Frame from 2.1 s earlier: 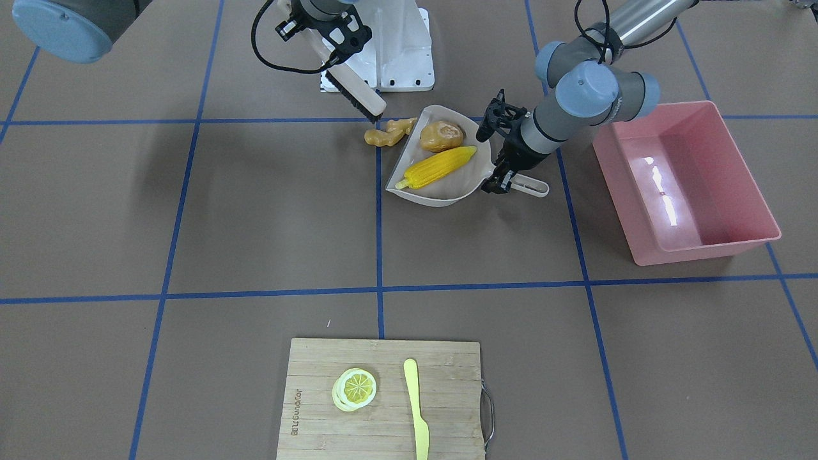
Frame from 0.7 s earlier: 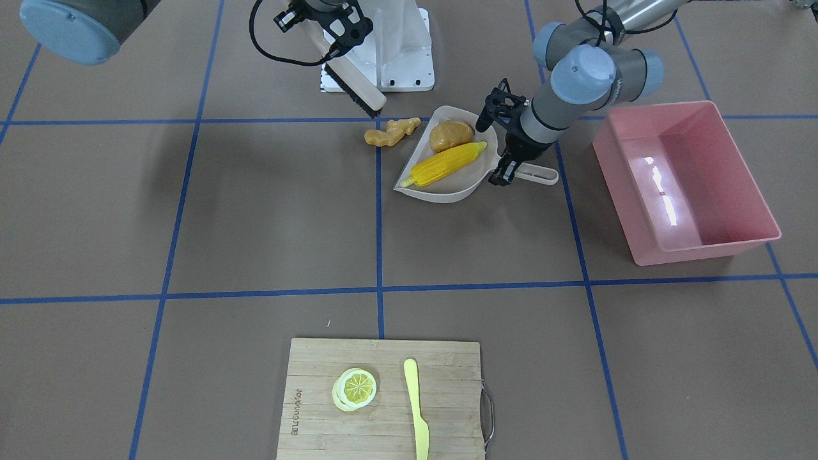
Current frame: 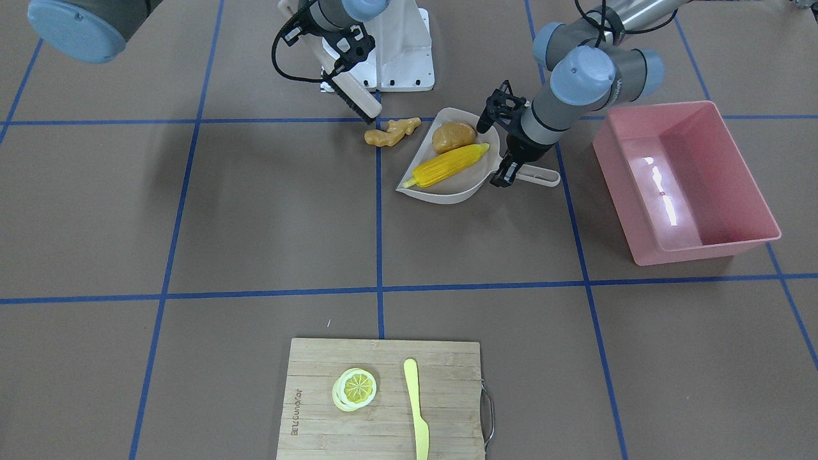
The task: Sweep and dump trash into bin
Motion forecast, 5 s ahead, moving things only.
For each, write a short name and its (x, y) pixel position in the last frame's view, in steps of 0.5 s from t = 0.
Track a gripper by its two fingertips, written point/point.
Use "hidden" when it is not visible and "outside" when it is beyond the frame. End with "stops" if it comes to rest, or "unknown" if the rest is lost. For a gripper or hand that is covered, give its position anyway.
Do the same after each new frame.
white brush with black bristles: (339, 77) (343, 78) (348, 79) (362, 84) (384, 93) (408, 103) (365, 101) (345, 102) (361, 108) (377, 114) (388, 115)
tan ginger root: (391, 133) (391, 133) (391, 133) (396, 142) (397, 148) (398, 152) (399, 152) (403, 153) (410, 156) (417, 158) (422, 160)
robot's right gripper: (298, 24)/(289, 31) (303, 31)/(295, 38) (310, 33)/(302, 41) (321, 43)/(313, 51) (348, 54)/(340, 62) (370, 56)/(361, 64) (329, 28)/(319, 36) (291, 46)/(281, 53) (300, 61)/(291, 69) (328, 70)/(320, 78) (353, 70)/(345, 78)

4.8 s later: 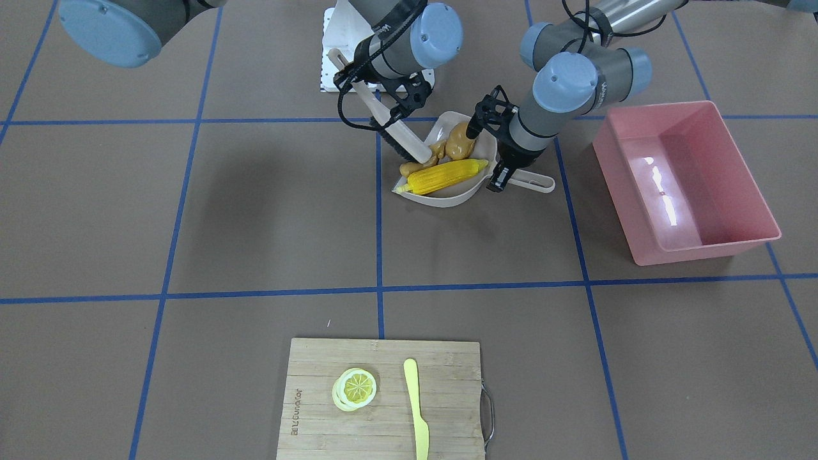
white dustpan: (455, 162) (455, 162) (455, 162) (454, 160) (450, 156) (443, 148) (430, 146) (456, 150) (484, 155) (583, 152) (681, 148)
white brush with black bristles: (387, 118) (390, 111) (393, 105) (325, 121) (192, 157) (87, 192) (28, 206) hidden hidden hidden (4, 192)
yellow corn cob: (444, 176) (444, 176) (444, 176) (442, 174) (439, 169) (430, 162) (420, 160) (445, 166) (473, 174) (583, 170) (693, 165)
brown potato: (460, 141) (460, 141) (459, 141) (458, 138) (455, 133) (448, 125) (435, 122) (451, 126) (469, 130) (562, 126) (653, 121)
tan ginger root: (422, 160) (422, 160) (422, 160) (420, 157) (417, 151) (410, 143) (397, 141) (417, 150) (440, 160) (544, 156) (646, 152)
robot's left gripper: (490, 186)/(490, 185) (490, 187)/(491, 186) (489, 185)/(490, 184) (489, 184)/(489, 184) (485, 179)/(485, 178) (476, 172)/(477, 171) (463, 168)/(463, 168) (467, 167)/(467, 166) (520, 169)/(520, 168) (619, 165)/(618, 164) (715, 137)/(714, 136)
robot's right gripper: (347, 71)/(338, 79) (364, 69)/(355, 77) (350, 45)/(340, 52) (272, 50)/(260, 58) (151, 77)/(135, 83) (73, 107)/(55, 109) (10, 133)/outside outside outside outside outside

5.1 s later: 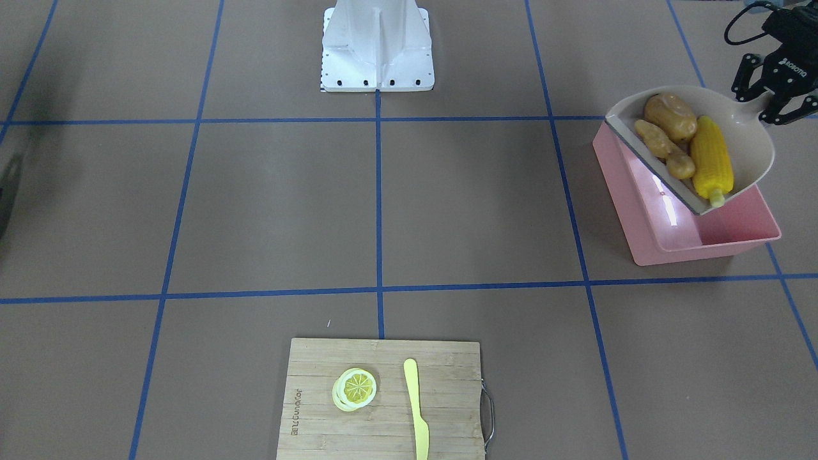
white dustpan: (698, 143) (759, 137) (786, 146) (767, 158) (706, 170) (645, 183) (558, 195) (488, 201) (463, 199) (450, 201) (445, 205)
yellow corn cob: (712, 160) (766, 151) (754, 146) (741, 153) (727, 173) (714, 192) stops
brown potato: (670, 116) (725, 115) (728, 125) hidden hidden hidden hidden (633, 156) stops
tan ginger root: (665, 149) (712, 148) (674, 183) (660, 207) (668, 221) (675, 235) stops
robot's left gripper: (731, 130)/(730, 130) (802, 125)/(801, 124) outside outside outside (712, 182)/(711, 181) (584, 212)/(584, 212) (525, 204)/(525, 204) (493, 206)/(493, 205) (478, 208)/(478, 207) (479, 210)/(479, 209)
robot's right gripper: outside (1, 136)/outside (11, 140)/outside outside outside outside outside outside outside outside outside

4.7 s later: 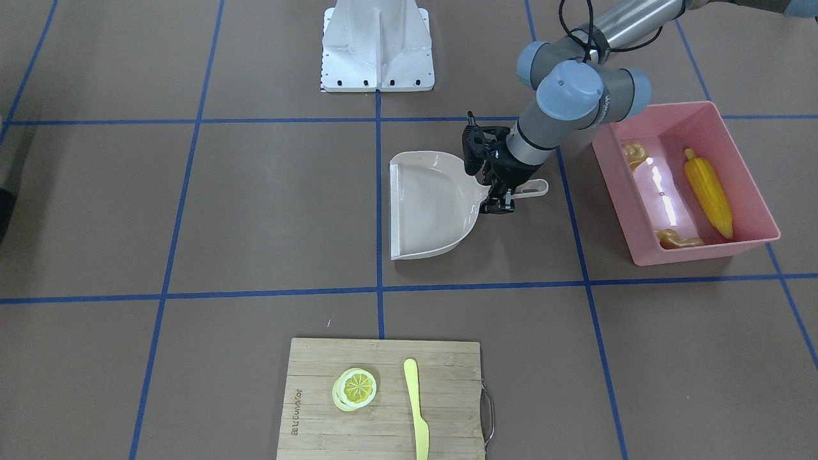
robot's left gripper: (479, 209)/(479, 208) (479, 211)/(479, 211) (474, 218)/(474, 216) (475, 221)/(474, 215) (490, 225)/(484, 189) (539, 227)/(525, 189) (645, 257)/(608, 222) (799, 234)/(739, 205) outside outside outside

